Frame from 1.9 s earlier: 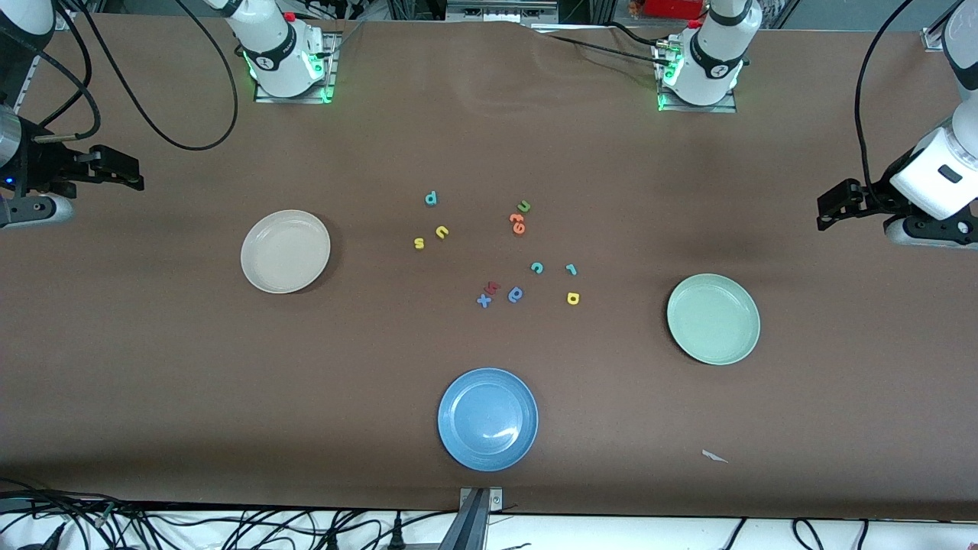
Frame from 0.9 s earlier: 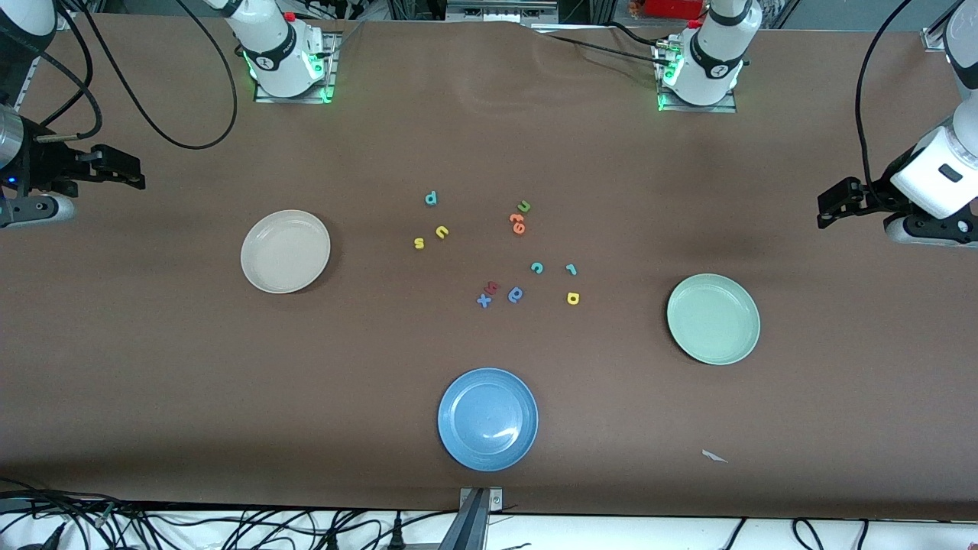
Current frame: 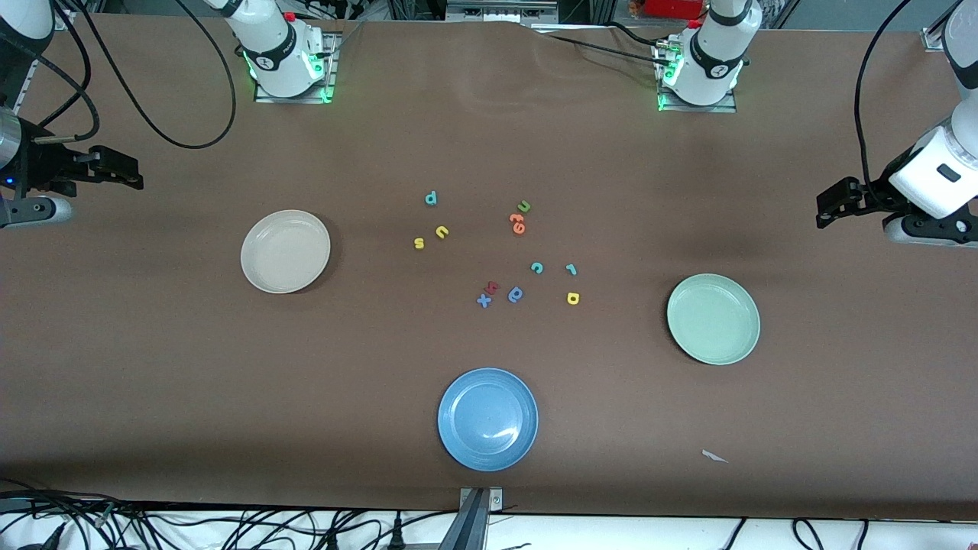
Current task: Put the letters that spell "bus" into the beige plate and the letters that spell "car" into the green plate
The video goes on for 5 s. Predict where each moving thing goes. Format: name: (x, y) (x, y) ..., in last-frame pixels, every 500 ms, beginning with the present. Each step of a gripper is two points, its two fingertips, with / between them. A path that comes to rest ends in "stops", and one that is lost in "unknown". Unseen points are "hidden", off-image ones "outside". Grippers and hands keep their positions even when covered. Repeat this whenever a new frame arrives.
robot's left gripper: (821, 222)/(884, 227) (821, 222)/(884, 227) (821, 222)/(884, 227) (821, 222)/(884, 227) (821, 222)/(884, 227) (821, 222)/(884, 227) (821, 222)/(884, 227) (821, 222)/(884, 227) (821, 222)/(884, 227) (807, 225)/(869, 231) (698, 268)/(750, 278)
robot's right gripper: (78, 190)/(139, 184) (78, 190)/(139, 184) (77, 190)/(138, 184) (75, 190)/(136, 184) (75, 190)/(135, 184) (75, 190)/(135, 184) (75, 190)/(135, 184) (75, 190)/(135, 184) (73, 190)/(134, 184) (71, 191)/(132, 185) (55, 188)/(116, 185)

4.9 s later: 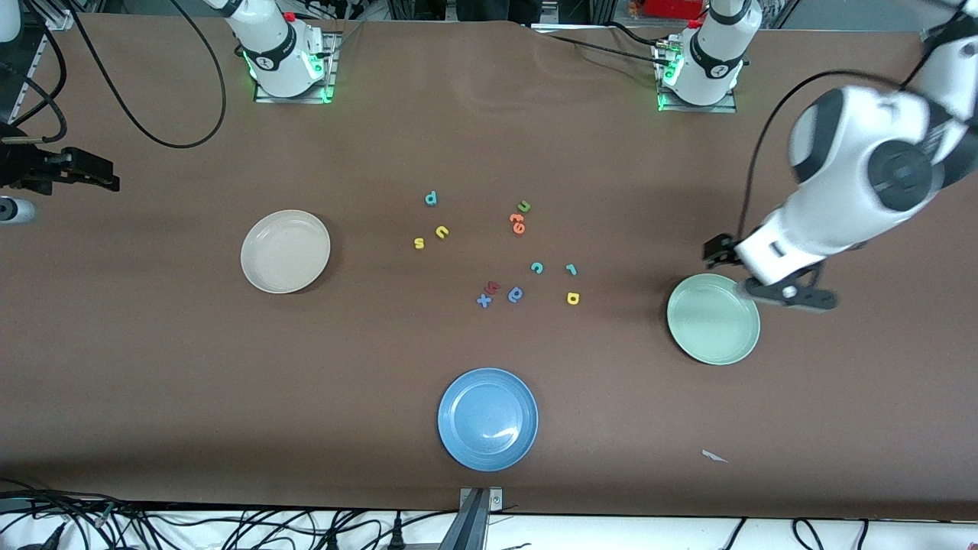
robot's left gripper: (714, 263)/(767, 272) (610, 288)/(656, 295) (568, 296)/(609, 296) (558, 304)/(596, 302) (557, 301)/(586, 299) (561, 300)/(582, 299) (563, 300)/(580, 299) (565, 299)/(579, 298) (566, 299)/(578, 298) (601, 309)/(613, 309) (673, 316)/(686, 318)
robot's right gripper: (55, 188)/(116, 185) (61, 187)/(122, 182) (122, 194)/(181, 189) (253, 224)/(304, 216) (335, 216)/(379, 212) (371, 201)/(412, 200) (390, 204)/(429, 203) (402, 203)/(439, 204) (411, 197)/(447, 197) (414, 198)/(446, 198) (423, 200)/(443, 200)

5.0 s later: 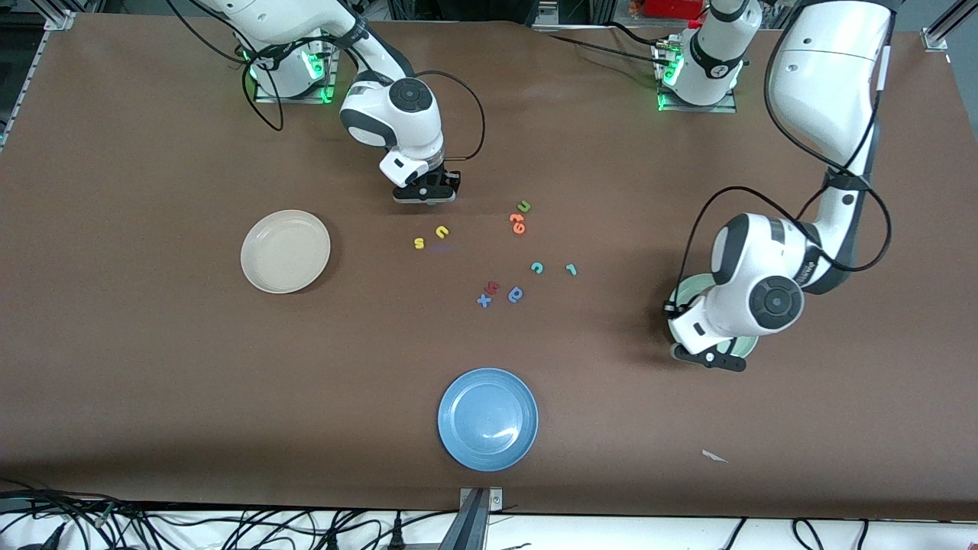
teal letter b: (431, 200) (425, 206) (422, 209) hidden hidden (286, 251) (286, 251) hidden (286, 251) stops
robot's left gripper: (675, 316)/(688, 318) (685, 311)/(714, 321) (604, 305)/(643, 297) (561, 290)/(594, 273) (557, 268)/(582, 254) (565, 273)/(586, 260) (568, 274)/(580, 265) (573, 271)/(576, 269) (576, 275)/(580, 273) (623, 291)/(628, 289) (704, 312)/(709, 313)
robot's right gripper: (423, 200)/(443, 200) (428, 201)/(439, 201) (388, 219)/(400, 218) (328, 208)/(341, 205) (276, 222)/(288, 218) (267, 231)/(291, 222) (264, 231)/(304, 220) (318, 230)/(358, 223) (362, 240)/(400, 234) (387, 239)/(425, 235) (396, 243)/(431, 241)

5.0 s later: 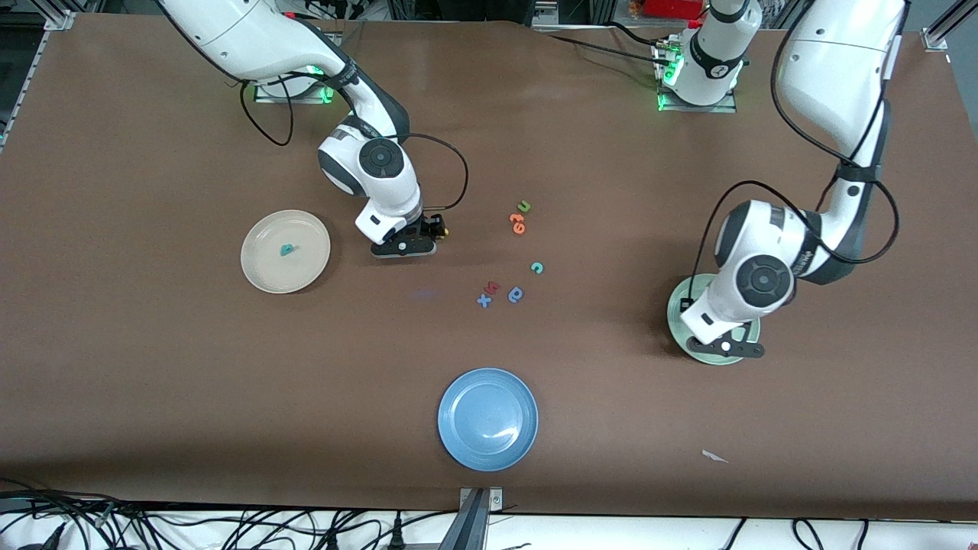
teal letter c: (536, 267) (536, 267) (536, 267) hidden hidden hidden hidden hidden hidden hidden (692, 309)
robot's left gripper: (706, 313)/(711, 313) (663, 317)/(694, 318) (563, 299)/(602, 288) (527, 281)/(563, 270) (527, 273)/(555, 265) (533, 270)/(551, 265) (535, 268)/(546, 264) (536, 268)/(546, 265) (592, 291)/(602, 288) (680, 306)/(692, 307) (708, 313)/(739, 317)
robot's right gripper: (396, 243)/(432, 241) (405, 244)/(430, 242) (413, 247)/(422, 246) (381, 255)/(390, 254) (299, 254)/(310, 251) (280, 251)/(305, 244) (296, 244)/(332, 237) (370, 235)/(403, 233) (408, 234)/(441, 235) (424, 236)/(456, 238) (426, 233)/(456, 236)

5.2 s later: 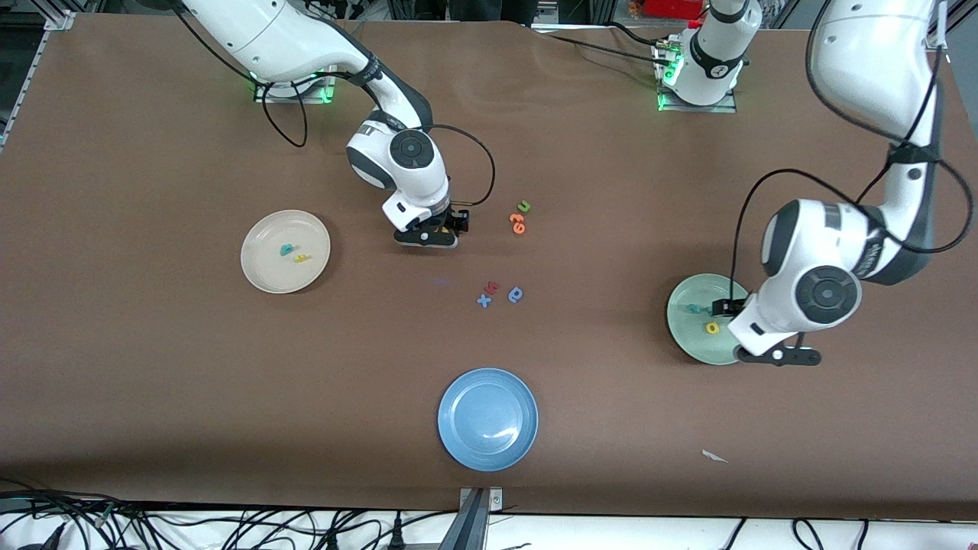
robot's left gripper: (727, 310)/(775, 312) (782, 303)/(838, 299) (821, 272)/(885, 265) (817, 261)/(880, 255) (818, 255)/(879, 248) (821, 247)/(882, 239) (819, 215)/(881, 207) (818, 199)/(881, 196) stops
robot's right gripper: (426, 232)/(456, 234) (434, 233)/(447, 234) (390, 243)/(403, 243) (297, 240)/(311, 237) (286, 235)/(302, 232) (268, 237)/(310, 228) (263, 238)/(308, 233) (218, 224)/(268, 218) (116, 204)/(172, 198) (97, 205)/(155, 198) (92, 203)/(150, 196)

